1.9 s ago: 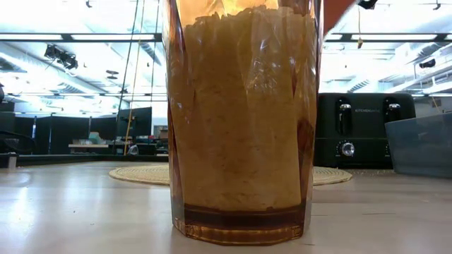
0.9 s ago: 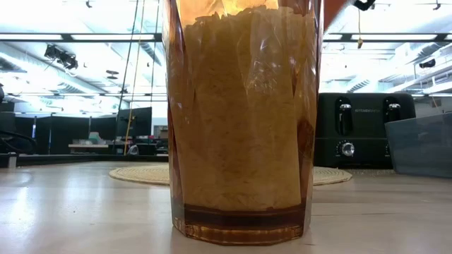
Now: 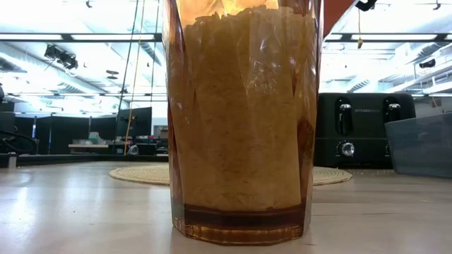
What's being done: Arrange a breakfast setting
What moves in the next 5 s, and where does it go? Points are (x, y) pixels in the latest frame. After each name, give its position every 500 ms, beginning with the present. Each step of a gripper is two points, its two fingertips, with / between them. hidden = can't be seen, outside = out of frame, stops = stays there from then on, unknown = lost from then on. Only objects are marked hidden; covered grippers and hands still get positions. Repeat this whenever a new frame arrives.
orange and white cereal box: (305, 3) (304, 2) (311, 4) (320, 7) (334, 15) (351, 31) (365, 36) (361, 35) (351, 37) (355, 42) (360, 42)
robot's right gripper: outside outside outside outside outside outside outside outside outside/(371, 2) outside/(374, 5) outside/(371, 2)

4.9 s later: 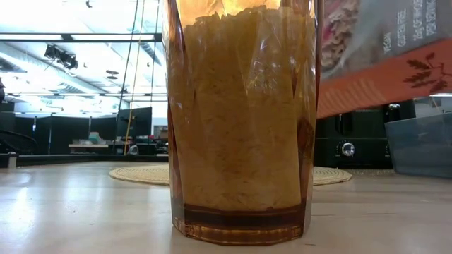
orange and white cereal box: (359, 42) (365, 41) (360, 30) (343, 34) (357, 42) (347, 47) (340, 15) hidden hidden hidden hidden
robot's right gripper: outside/(375, 6) outside/(379, 1) outside outside outside/(375, 17) (381, 18)/(381, 43) outside/(353, 7) outside outside outside/(266, 11) (259, 6)/(265, 21)

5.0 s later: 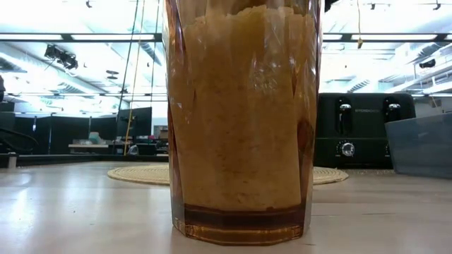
orange and white cereal box: hidden (161, 60) (129, 64) (118, 94) (114, 105) stops
robot's left gripper: outside (169, 12)/(169, 12) (133, 29)/(133, 29) (121, 74)/(121, 74) (118, 68)/(122, 68) (122, 37)/(131, 35) outside outside outside outside outside
robot's right gripper: (259, 6)/(265, 21) outside outside outside outside outside outside/(298, 10) (282, 23)/(306, 36) (283, 7)/(302, 22) outside/(302, 4) outside

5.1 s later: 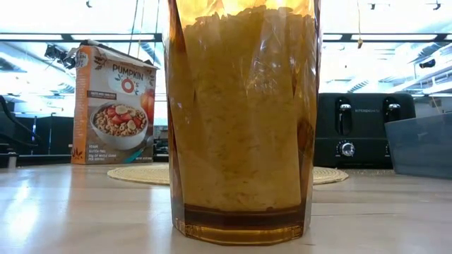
amber glass of rice: (242, 116) (242, 116) (242, 116) (242, 116) (236, 117) (227, 117) stops
pink plate: hidden hidden (22, 124) (95, 114) (120, 133) (115, 149) (114, 155) (112, 161) stops
robot's left gripper: outside outside outside (54, 104)/(50, 104) (52, 128)/(48, 128) (58, 143)/(48, 144) (60, 118)/(52, 118) (50, 29)/(44, 24) (52, 11)/(50, 7) (52, 15)/(50, 10) (93, 27)/(96, 24)
robot's right gripper: outside outside outside outside outside (310, 4)/(299, 25) (295, 16)/(282, 32) (294, 103)/(272, 99) (294, 139)/(268, 135) (288, 134)/(262, 131) (284, 57)/(286, 65)

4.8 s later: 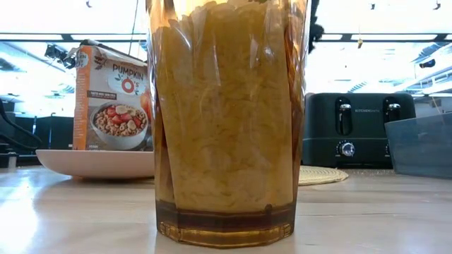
pink plate: (112, 164) (112, 164) (112, 164) (109, 165) (98, 167) (93, 167) stops
robot's left gripper: (77, 3)/outside (122, 115)/(129, 107) (128, 156)/(136, 153) (88, 169)/(89, 166) (59, 168)/(55, 163) (102, 69)/(102, 48) (105, 49)/(103, 25) (115, 38)/(112, 14) (167, 16)/outside outside outside
robot's right gripper: (282, 79)/(273, 84) (301, 64)/(321, 70) (300, 80)/(320, 84) (298, 78)/(318, 83) (298, 78)/(317, 84) (307, 91)/(327, 92) (310, 104)/(322, 103) (314, 87)/(316, 87) (309, 42)/(311, 42) outside outside

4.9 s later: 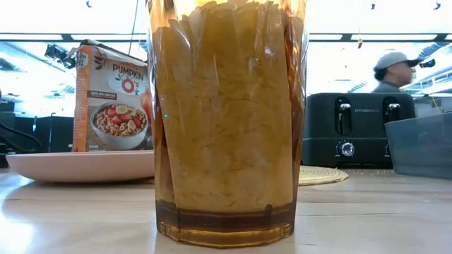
bagel half: hidden hidden hidden (106, 85) (111, 121) (115, 142) (114, 153) stops
robot's left gripper: outside outside outside (120, 54)/(121, 47) (108, 133)/(112, 127) (97, 147)/(108, 133) (89, 141)/(100, 123) (121, 130)/(130, 114) (114, 155)/(122, 145) (115, 152)/(123, 145) (103, 141)/(110, 140)

